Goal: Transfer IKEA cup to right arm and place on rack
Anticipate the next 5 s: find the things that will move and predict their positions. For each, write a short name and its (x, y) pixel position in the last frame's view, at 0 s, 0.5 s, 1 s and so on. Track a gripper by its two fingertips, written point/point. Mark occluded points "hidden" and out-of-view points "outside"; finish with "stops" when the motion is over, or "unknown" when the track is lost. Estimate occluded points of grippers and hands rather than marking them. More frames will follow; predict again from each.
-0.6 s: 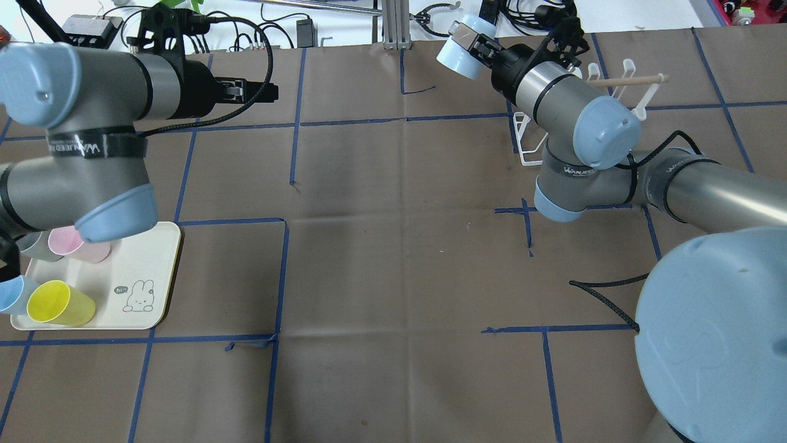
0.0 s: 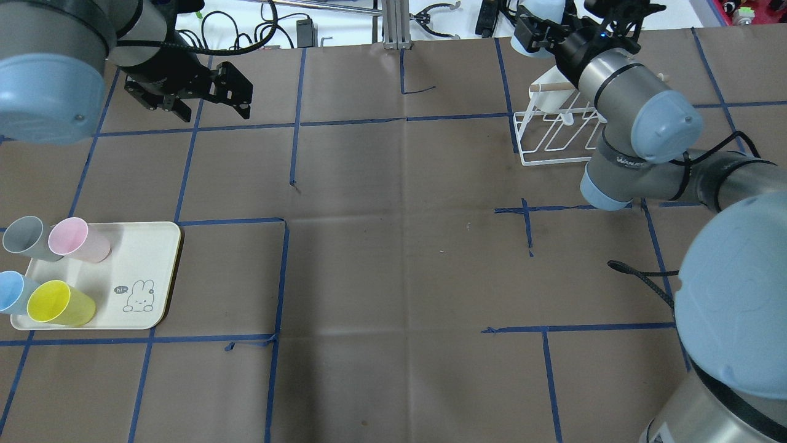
light blue cup: (536, 27) (582, 18) (627, 10) (641, 11) (640, 28) (636, 40) (633, 46) (624, 71) (619, 79) stops
robot's left gripper: (194, 116)/(247, 113) (178, 134)/(238, 129) (190, 139)/(250, 136) (187, 131)/(248, 128) stops
robot's right gripper: (519, 11)/(551, 11) (590, 3)/(625, 1) (614, 4)/(650, 0) (618, 6)/(652, 3) (623, 22)/(656, 20) (618, 33)/(650, 32) (616, 40)/(647, 39) (614, 39)/(657, 37) (618, 30)/(663, 29) outside outside

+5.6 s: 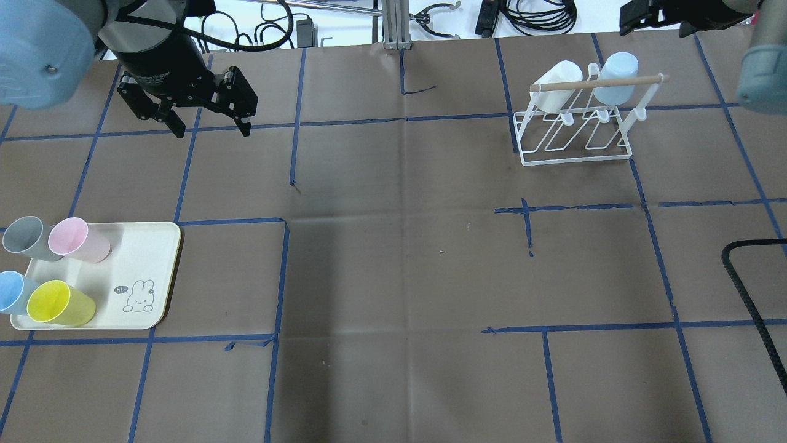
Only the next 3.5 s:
robot's right gripper: (624, 29)/(679, 31) (603, 104)/(659, 111) (556, 143)/(618, 142) (544, 183)/(608, 178) (531, 187)/(595, 182) (526, 176)/(590, 171) stops

